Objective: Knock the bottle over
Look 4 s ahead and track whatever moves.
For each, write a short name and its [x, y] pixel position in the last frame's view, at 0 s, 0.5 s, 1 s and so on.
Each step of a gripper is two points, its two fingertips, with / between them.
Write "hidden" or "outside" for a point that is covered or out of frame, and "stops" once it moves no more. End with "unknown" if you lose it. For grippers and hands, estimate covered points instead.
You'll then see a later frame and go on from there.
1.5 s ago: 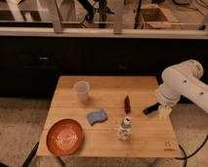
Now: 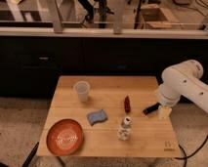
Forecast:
clear plastic bottle with white label: [125, 129] [125, 129] [125, 129] [125, 129] [125, 129] [125, 129] [118, 129] [97, 154] hidden
robot's right gripper: [161, 122]/[155, 98] [157, 129]/[148, 105] [154, 133]/[143, 109] [150, 136]/[138, 112] [144, 133]/[136, 118] [135, 127]/[134, 125] [125, 127]/[125, 126] [120, 127]/[119, 126] [119, 126]/[118, 125]

